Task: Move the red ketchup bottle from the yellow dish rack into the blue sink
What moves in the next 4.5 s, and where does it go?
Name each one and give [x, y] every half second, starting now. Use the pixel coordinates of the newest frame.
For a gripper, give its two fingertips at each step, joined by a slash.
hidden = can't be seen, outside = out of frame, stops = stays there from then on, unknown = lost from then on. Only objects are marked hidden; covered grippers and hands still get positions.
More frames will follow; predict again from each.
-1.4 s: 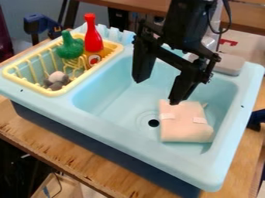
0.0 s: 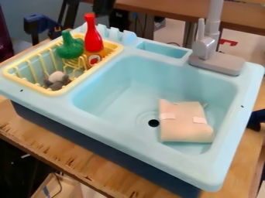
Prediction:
red ketchup bottle: [94, 47] [94, 47] [94, 47] [94, 48] [90, 42] [100, 40] [123, 46] [139, 67] [139, 74] [138, 75]
black robot gripper: [74, 4]/[102, 14] [75, 13]/[101, 23] [79, 24]/[104, 33] [83, 31]/[102, 37] [81, 24]/[94, 29] [91, 21]/[105, 25] [114, 27]/[130, 31] [131, 48]/[146, 53] [132, 56]/[146, 61] [129, 60]/[150, 69]

